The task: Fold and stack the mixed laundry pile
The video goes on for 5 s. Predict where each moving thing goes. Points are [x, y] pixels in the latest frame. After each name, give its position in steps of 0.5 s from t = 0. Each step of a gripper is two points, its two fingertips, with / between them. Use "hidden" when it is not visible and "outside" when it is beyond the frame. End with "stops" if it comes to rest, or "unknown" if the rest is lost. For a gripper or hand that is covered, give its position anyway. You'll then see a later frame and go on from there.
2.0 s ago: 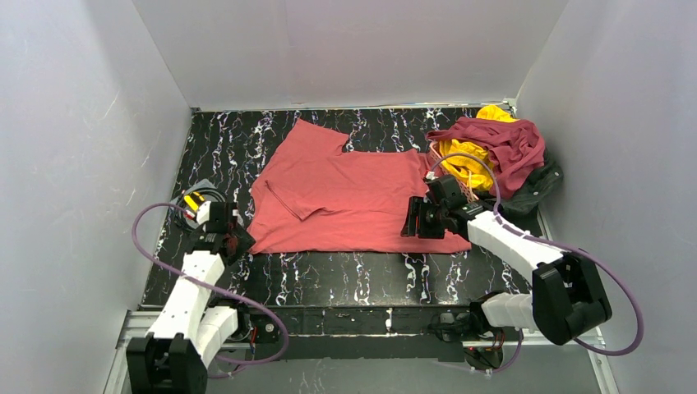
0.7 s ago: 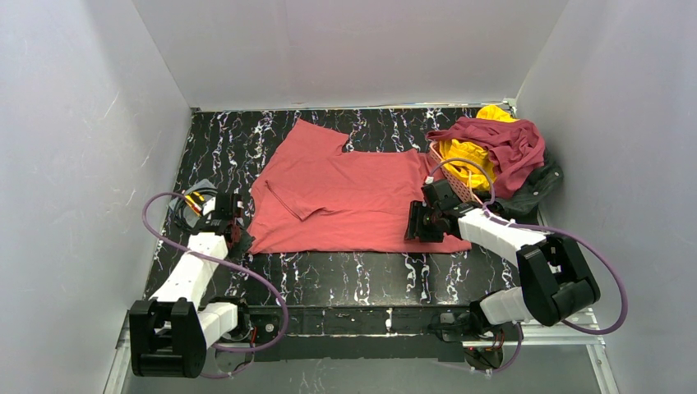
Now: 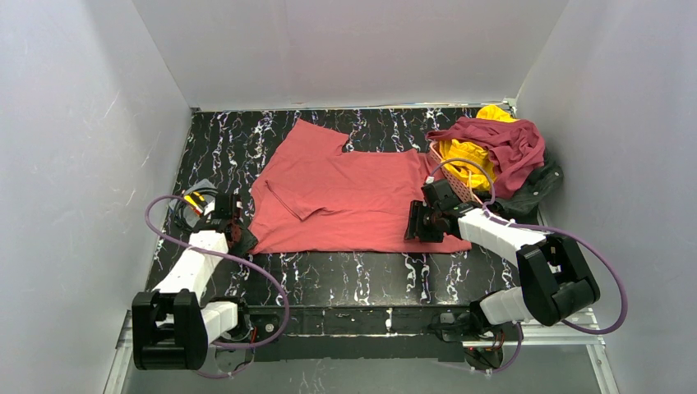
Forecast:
coral red T-shirt: [344, 199] [344, 199] [343, 201] [343, 201] [343, 207] [342, 212] [343, 220] stops
robot's left gripper: [244, 254]/[250, 249] [247, 253]/[247, 252] [241, 253]/[242, 253] [236, 242]/[249, 232] [283, 232]/[297, 224] [279, 253]/[293, 243] [272, 259]/[288, 247] [240, 217]/[263, 207] [233, 222]/[256, 212] [235, 222]/[258, 213] [256, 238]/[274, 224]
robot's right gripper: [405, 236]/[421, 239] [406, 236]/[421, 239] [406, 236]/[422, 239] [407, 229]/[427, 231] [403, 234]/[424, 235] [403, 246]/[422, 250] [403, 265]/[426, 267] [325, 236]/[336, 226] [295, 246]/[303, 234] [295, 244]/[301, 234] [298, 236]/[300, 234]

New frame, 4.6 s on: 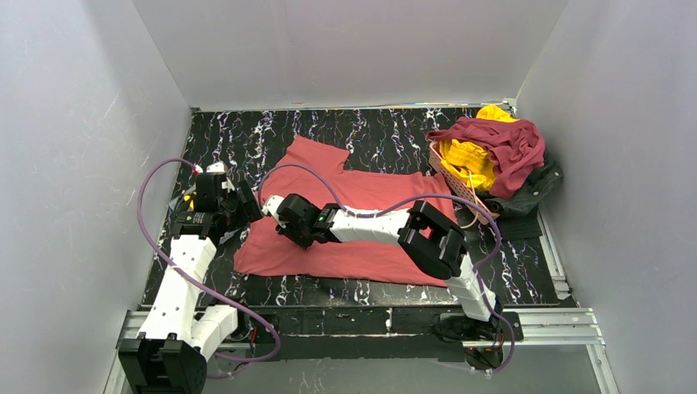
robot's left gripper: [235, 222]/[258, 213] [260, 243]/[277, 229] [268, 250]/[283, 235] [267, 237]/[283, 223] [285, 224]/[301, 212] [282, 238]/[297, 225] [273, 254]/[289, 240] [262, 189]/[284, 181] [261, 188]/[284, 185] [264, 184]/[287, 181] [270, 167]/[292, 162]
robot's right gripper: [297, 242]/[301, 235] [299, 234]/[300, 232] [316, 216]/[316, 215] [320, 202]/[333, 200] [348, 208]/[372, 203] [373, 246]/[397, 243] [371, 255]/[395, 254] [393, 192]/[423, 193] [430, 193]/[451, 194] [431, 188]/[446, 188] [430, 184]/[433, 184]

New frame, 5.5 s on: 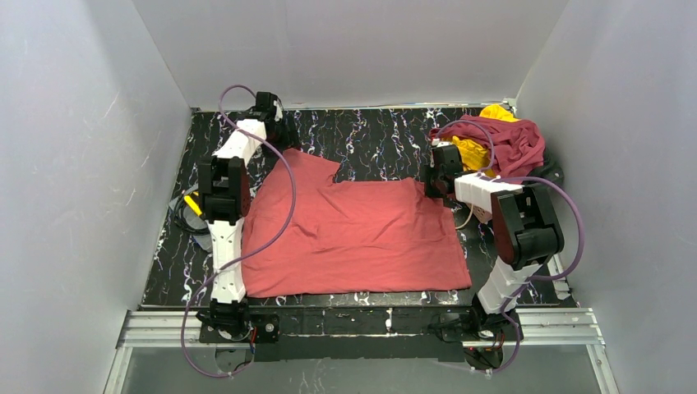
robot's left gripper: [281, 155]/[299, 150] [282, 149]/[296, 146] [293, 152]/[295, 152] [293, 145]/[293, 145] [295, 124]/[295, 124] [295, 124]/[295, 124] [290, 122]/[290, 122] [281, 148]/[281, 148] [275, 210]/[275, 210] [264, 236]/[271, 231] [274, 222]/[291, 215]
robot's right gripper: [428, 192]/[428, 192] [423, 193]/[423, 193] [423, 193]/[423, 193] [424, 190]/[428, 190] [430, 185]/[443, 186] [432, 185]/[443, 187] [432, 181]/[432, 181] [438, 183]/[438, 183] [446, 202]/[446, 202] [443, 221]/[457, 224] [428, 212]/[453, 216]

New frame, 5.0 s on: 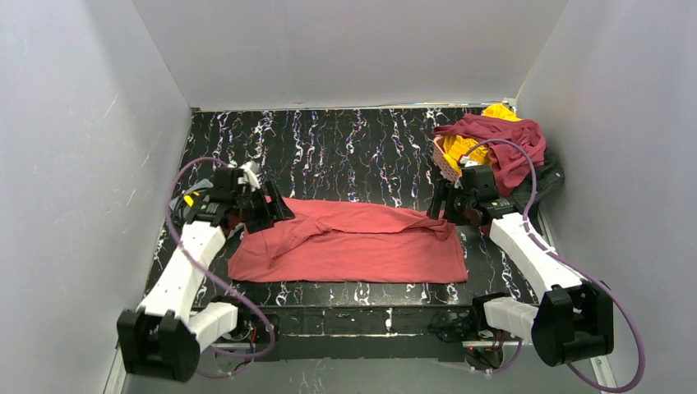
robot's left gripper: [276, 224]/[293, 217] [287, 233]/[305, 230] [289, 235]/[308, 234] [295, 239]/[313, 240] [310, 255]/[326, 259] [314, 242]/[327, 250] [319, 247]/[330, 255] [324, 253]/[327, 255] [329, 251]/[329, 251] [325, 245]/[339, 255] [294, 212]/[314, 212]

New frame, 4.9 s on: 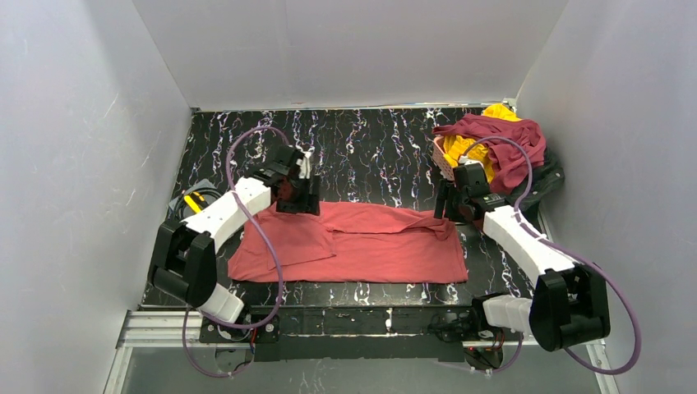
coral red T-shirt: [346, 242] [346, 242] [346, 242] [346, 242] [345, 239] [344, 235] [342, 231] [340, 229] stops
robot's left gripper: [299, 212]/[318, 214] [284, 215]/[303, 211] [282, 219]/[299, 212] [282, 218]/[299, 211] [283, 214]/[300, 207] [286, 205]/[302, 197] [286, 195]/[301, 189] [283, 193]/[298, 187] [283, 193]/[298, 187] [283, 193]/[298, 187] [277, 191]/[292, 185]
robot's right gripper: [438, 212]/[461, 216] [448, 213]/[466, 220] [445, 216]/[457, 221] [444, 218]/[448, 220] [451, 218]/[452, 218] [448, 230]/[451, 231] [440, 248]/[445, 250] [432, 256]/[442, 258] [431, 232]/[447, 236] [432, 227]/[439, 229] [445, 229]/[445, 229]

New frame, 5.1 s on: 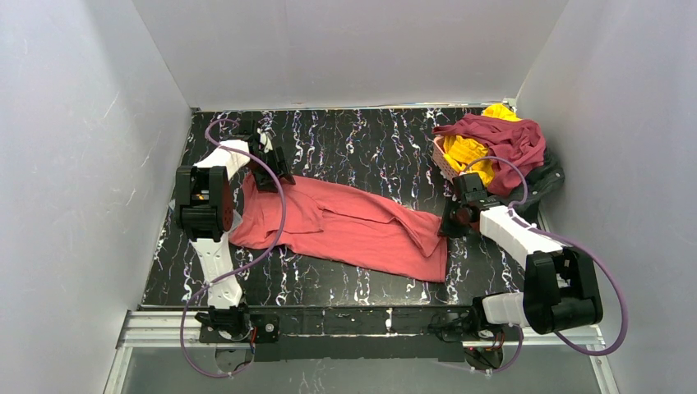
robot's left gripper: [277, 191]/[292, 185] [277, 191]/[292, 184] [277, 191]/[292, 184] [277, 191]/[292, 184] [277, 191]/[292, 184] [272, 189]/[286, 182] [272, 189]/[286, 181] [279, 195]/[294, 187] [292, 217]/[309, 210] [286, 216]/[303, 212] [283, 217]/[301, 213]
robot's right gripper: [439, 232]/[441, 233] [428, 229]/[435, 232] [426, 233]/[432, 235] [430, 228]/[430, 228] [445, 215]/[446, 215] [428, 214]/[447, 222] [426, 234]/[438, 241] [425, 240]/[436, 246] [429, 230]/[429, 230] [439, 187]/[439, 187] [445, 175]/[445, 175]

